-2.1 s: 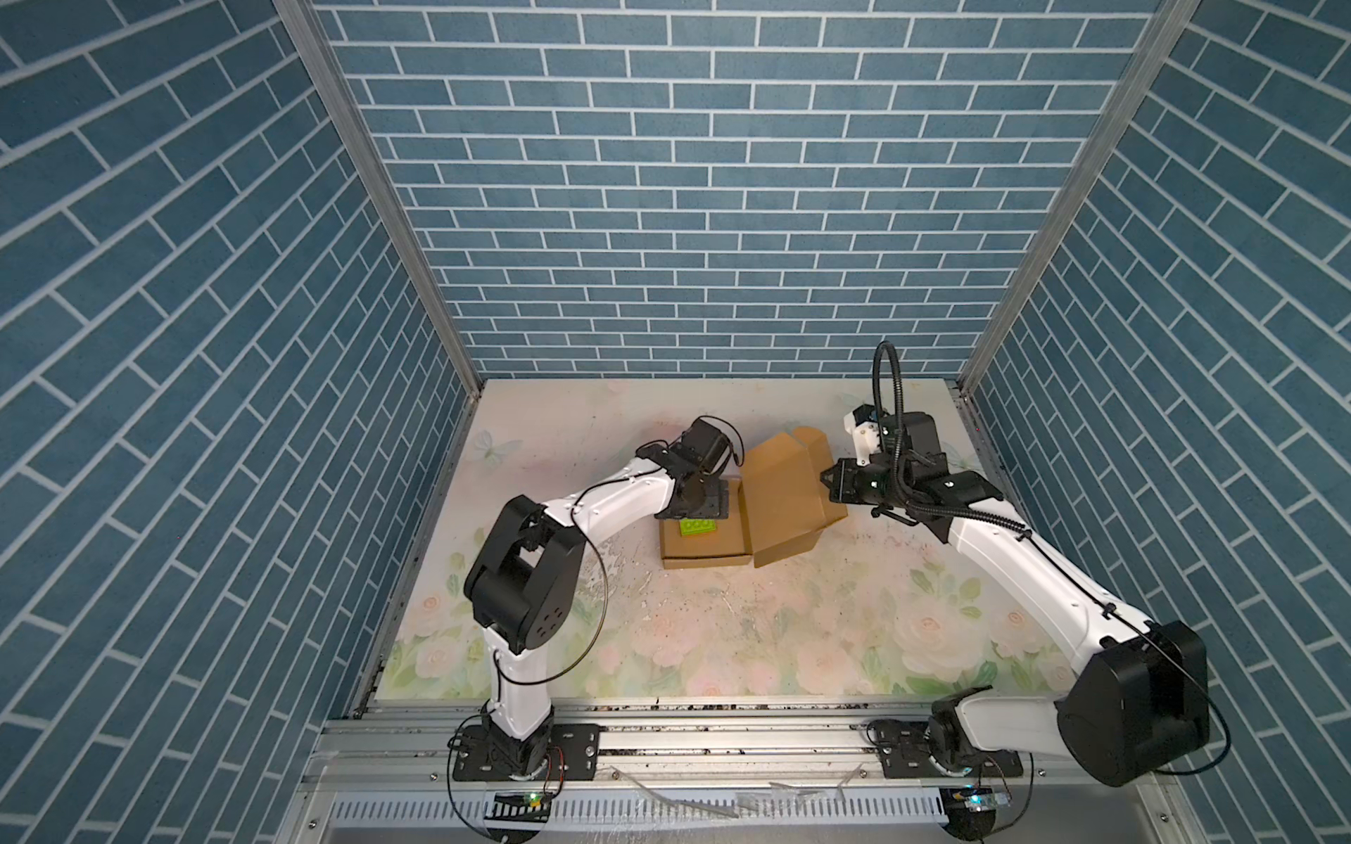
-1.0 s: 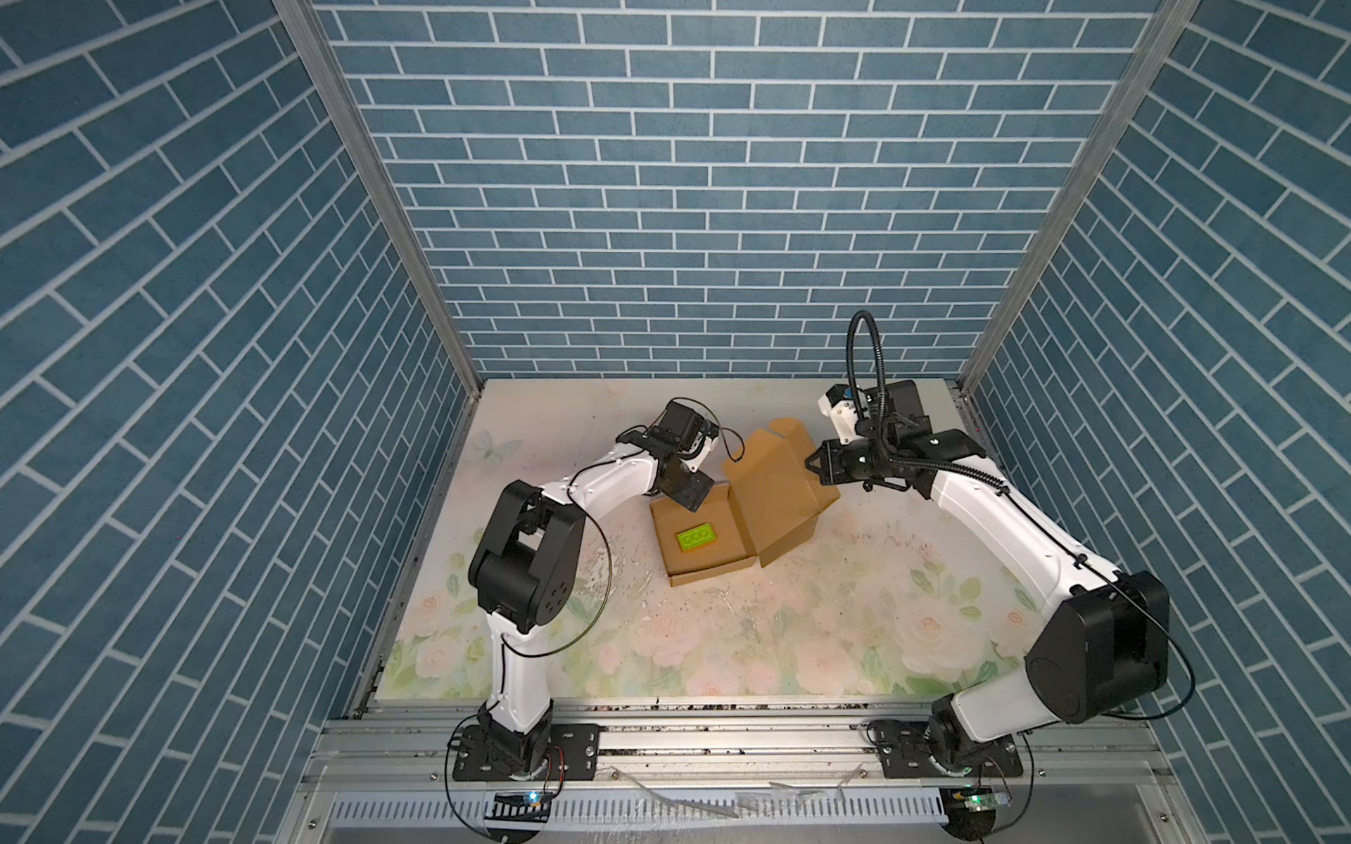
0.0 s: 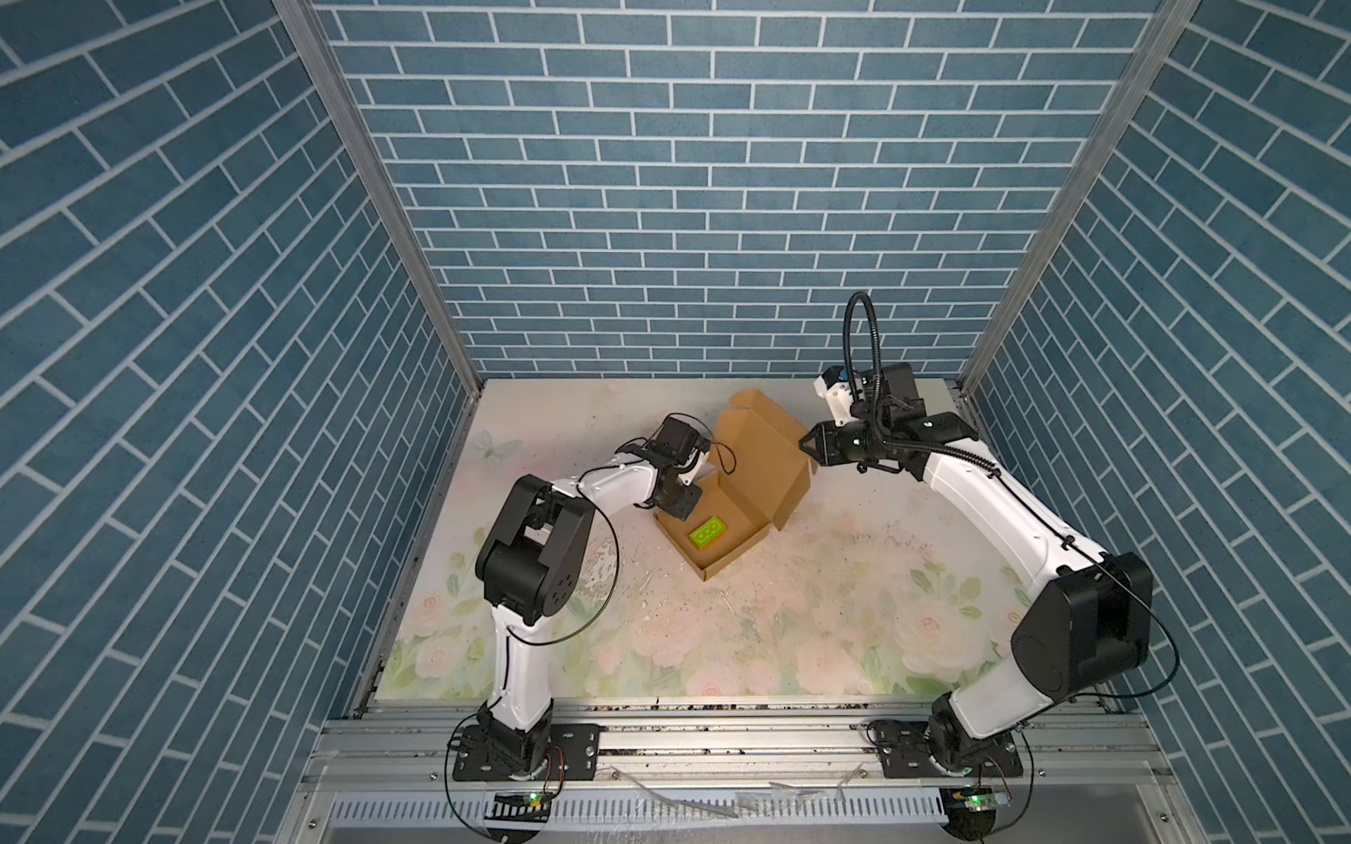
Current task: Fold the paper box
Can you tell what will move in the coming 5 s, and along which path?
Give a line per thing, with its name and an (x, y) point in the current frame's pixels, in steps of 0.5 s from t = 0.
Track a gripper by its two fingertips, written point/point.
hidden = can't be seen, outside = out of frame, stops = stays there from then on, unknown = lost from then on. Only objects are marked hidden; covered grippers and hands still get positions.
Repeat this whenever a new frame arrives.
brown cardboard box: (737, 483) (723, 473) (709, 463) stops
robot's left gripper: (677, 499)/(684, 503) (668, 506)/(674, 508) (658, 521)/(665, 521) (670, 522)/(678, 521) (670, 522)/(679, 521) (669, 523)/(678, 522) (653, 521)/(689, 519) (624, 486)/(666, 482) (617, 434)/(654, 432) (641, 428)/(657, 428) (654, 424)/(660, 424)
robot's right gripper: (802, 445)/(810, 444) (840, 412)/(866, 411) (817, 439)/(840, 439) (785, 445)/(804, 444) (757, 437)/(774, 435) (742, 428)/(746, 427) stops

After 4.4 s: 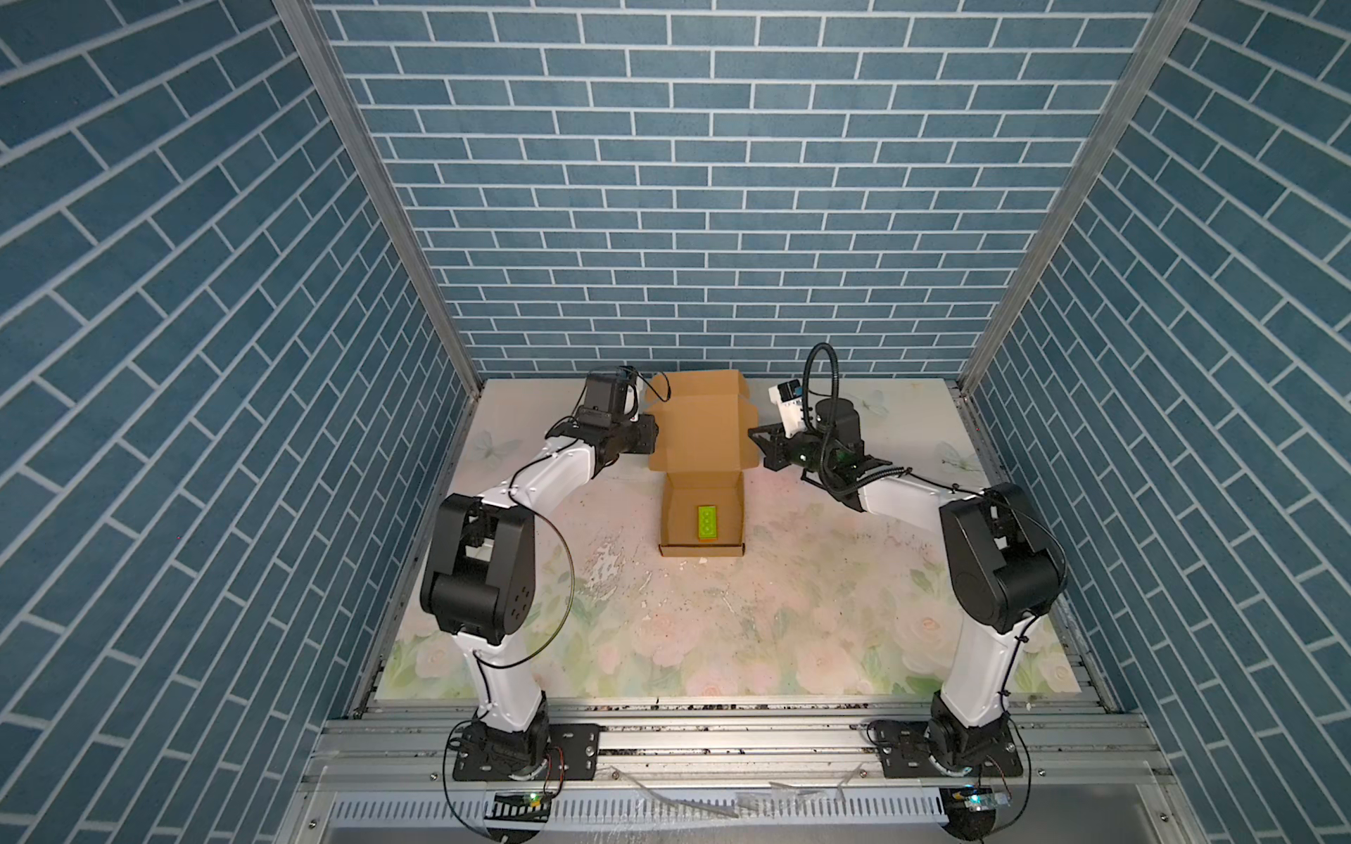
robot's left gripper: (639, 429)/(658, 430) (651, 424)/(658, 425) (662, 428)/(665, 428) (663, 428)/(665, 429) (661, 431)/(667, 431) (658, 430)/(669, 431) (655, 419)/(669, 421) (661, 418)/(665, 418) (662, 412)/(664, 412) (658, 405)/(661, 405) (664, 419)/(666, 418)
robot's right gripper: (750, 432)/(750, 432) (750, 432)/(750, 432) (750, 432)/(751, 432) (748, 417)/(752, 415) (752, 415)/(752, 415) (752, 409)/(752, 409) (751, 409)/(751, 409) (753, 409)/(753, 409) (756, 399)/(757, 399) (748, 399)/(748, 399) (747, 410)/(747, 410)

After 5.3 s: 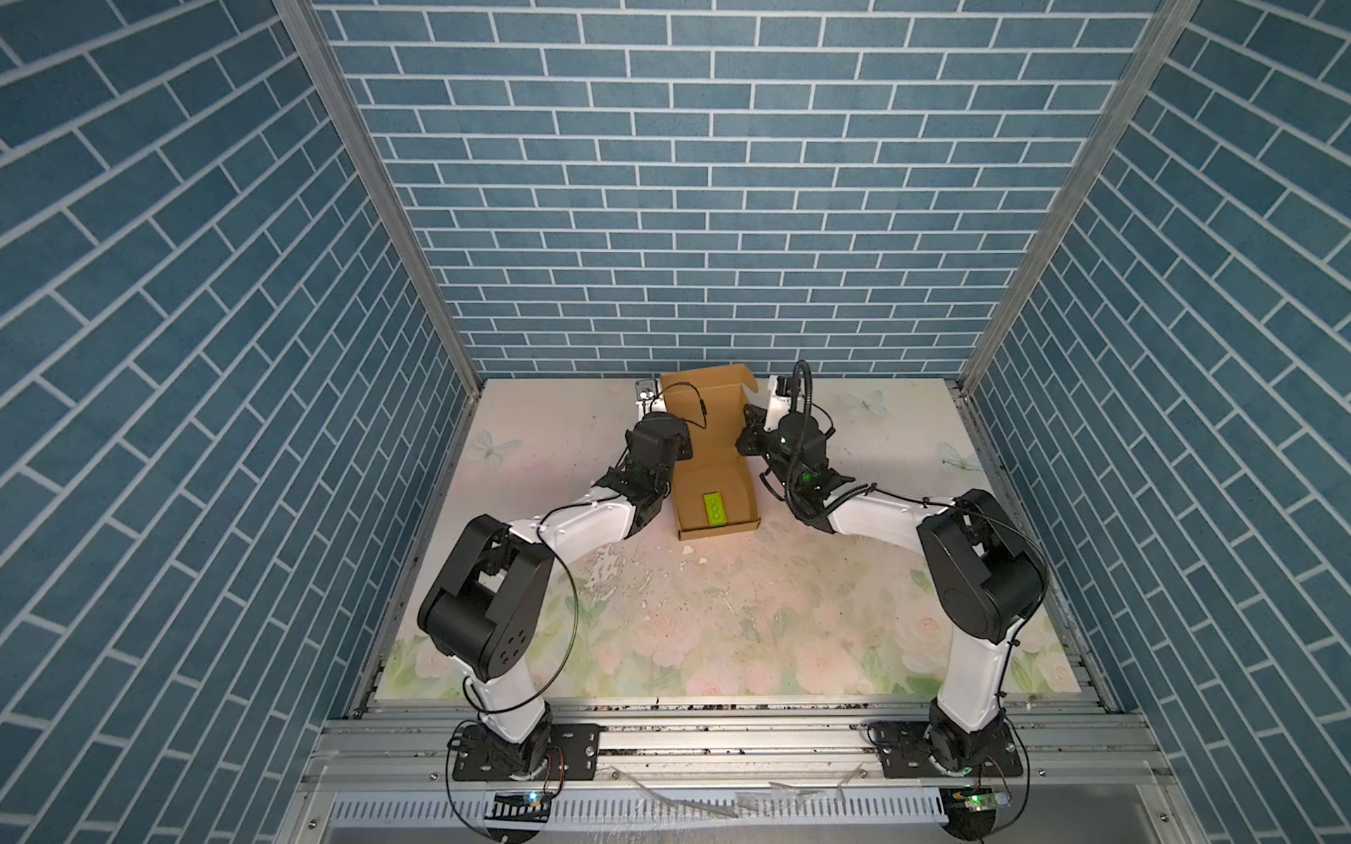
brown cardboard box: (711, 452) (711, 462) (717, 472) (726, 484) (728, 495) (732, 503) (737, 512) (741, 523) (745, 532) stops
robot's left gripper: (665, 415)/(667, 415) (669, 424)/(671, 424) (674, 440)/(678, 440) (681, 458)/(685, 458) (685, 472)/(688, 473) (687, 482)/(690, 482) (691, 494)/(693, 495) (694, 513)/(696, 514) (699, 524)/(701, 525) (701, 533)/(707, 535) (699, 541)/(708, 543)
robot's right gripper: (745, 407)/(745, 407) (746, 421)/(746, 421) (748, 434)/(749, 434) (751, 447)/(752, 447) (754, 460)/(755, 460) (758, 468)/(758, 468) (762, 479)/(762, 479) (764, 494)/(764, 494) (768, 515)/(777, 510) (778, 537)/(793, 529) (790, 560)/(807, 553)

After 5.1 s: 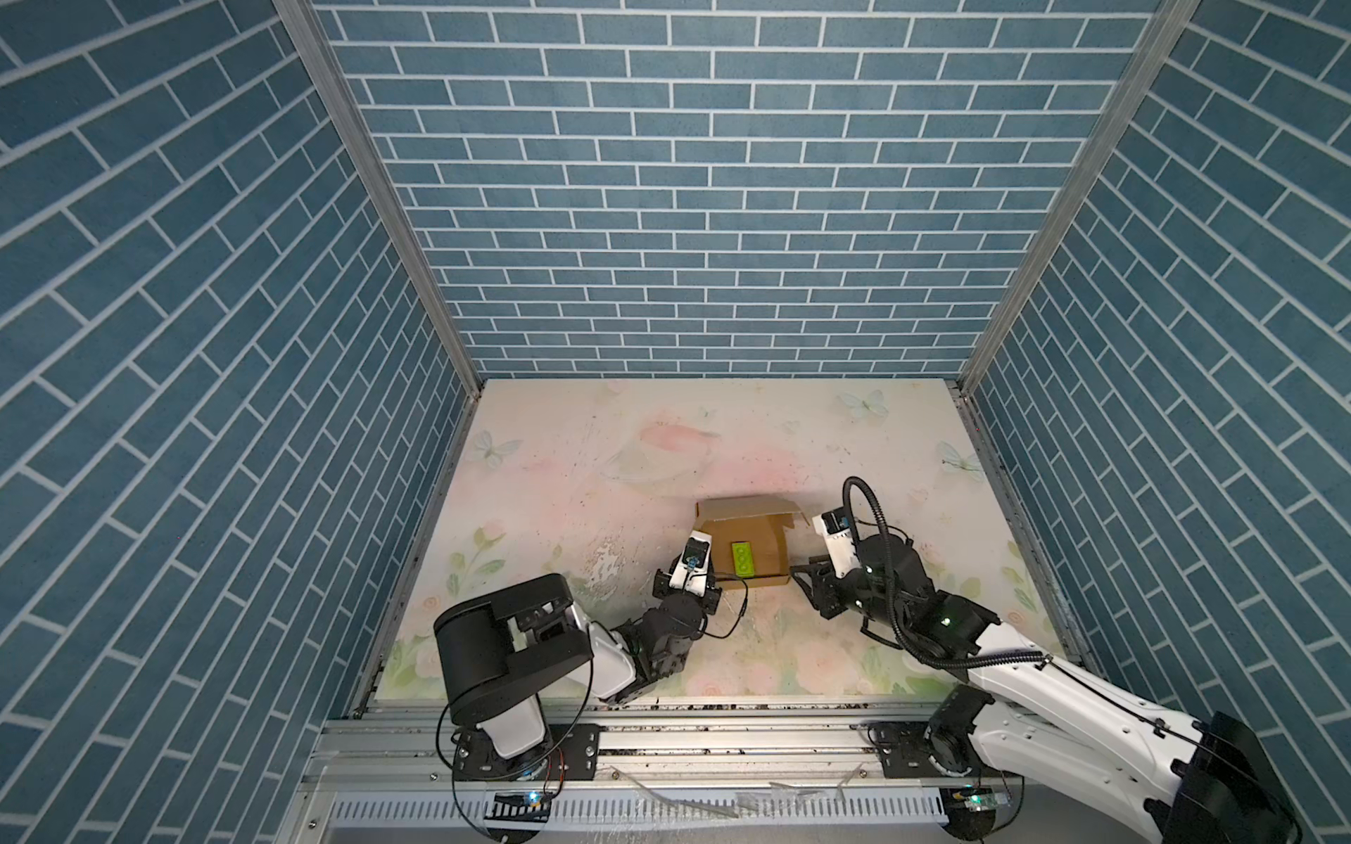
robot's left gripper: (697, 542)/(709, 546) (676, 545)/(709, 555) (650, 561)/(685, 570) (626, 559)/(662, 563) (624, 549)/(660, 551) (627, 555)/(663, 557) (637, 553)/(673, 555) (638, 554)/(674, 555) (641, 556)/(677, 558) (652, 554)/(687, 557) (665, 544)/(698, 547)
robot's right gripper: (791, 571)/(808, 563) (788, 561)/(804, 551) (772, 507)/(789, 497) (763, 517)/(777, 510) (768, 541)/(780, 534) (768, 557)/(780, 552) (761, 562)/(772, 557) (751, 560)/(761, 556) (784, 531)/(794, 529) (806, 541)/(817, 543) (788, 538)/(797, 540)

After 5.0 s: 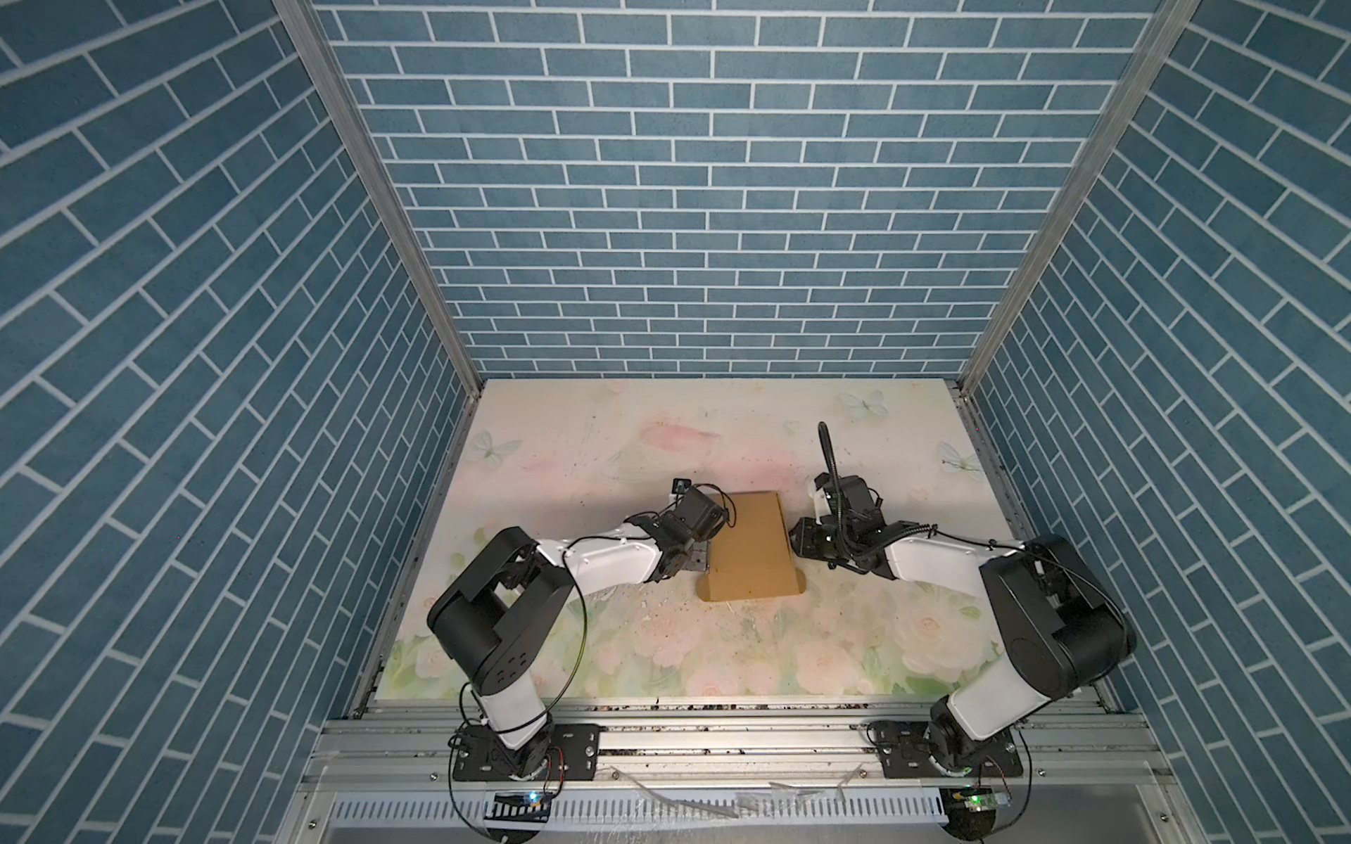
brown cardboard box: (749, 546) (740, 512) (735, 498) stops
robot's left gripper: (665, 544)/(698, 547) (656, 511)/(688, 510) (643, 516)/(676, 513) (661, 538)/(693, 529) (686, 542)/(717, 533) (695, 535)/(726, 526) (687, 540)/(719, 530) (677, 555)/(707, 542) stops
robot's right gripper: (788, 537)/(797, 540) (770, 490)/(780, 492) (796, 501)/(812, 505) (785, 517)/(802, 522) (768, 527)/(784, 531) (763, 521)/(778, 525) (773, 524)/(789, 529) (782, 532)/(797, 546) (761, 522)/(769, 542) (745, 523)/(752, 546) (735, 499)/(739, 524)

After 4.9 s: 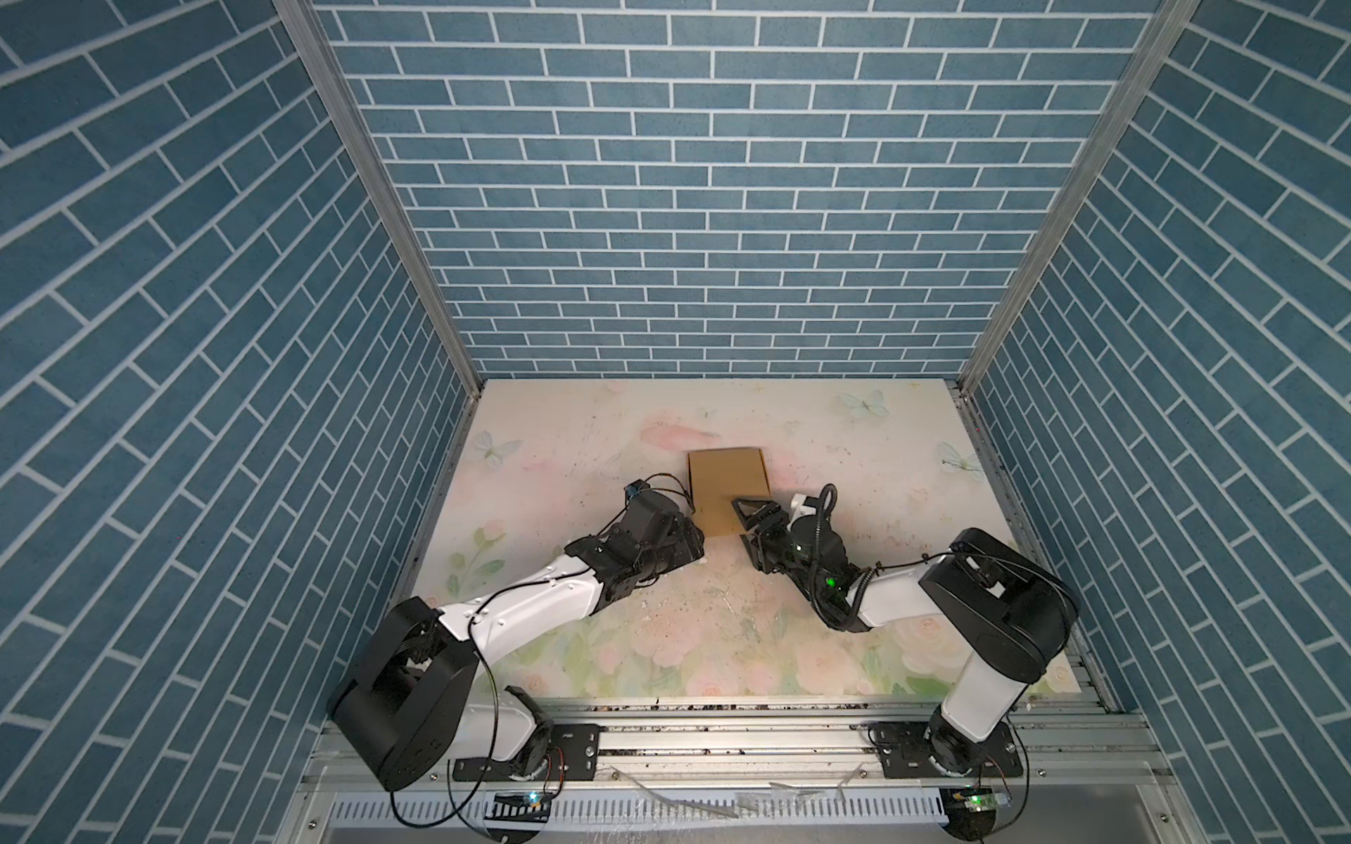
robot's left gripper: (671, 550)/(703, 536) (671, 550)/(702, 536) (660, 549)/(692, 535) (665, 525)/(698, 514) (673, 521)/(706, 510) (677, 530)/(709, 520) (685, 527)/(716, 516) (693, 521)/(724, 510) stops
robot's right gripper: (735, 502)/(740, 527) (735, 506)/(741, 531) (752, 535)/(771, 551) (781, 530)/(805, 537) (768, 528)/(791, 533) (766, 519)/(788, 522) (760, 512)/(780, 516) stops

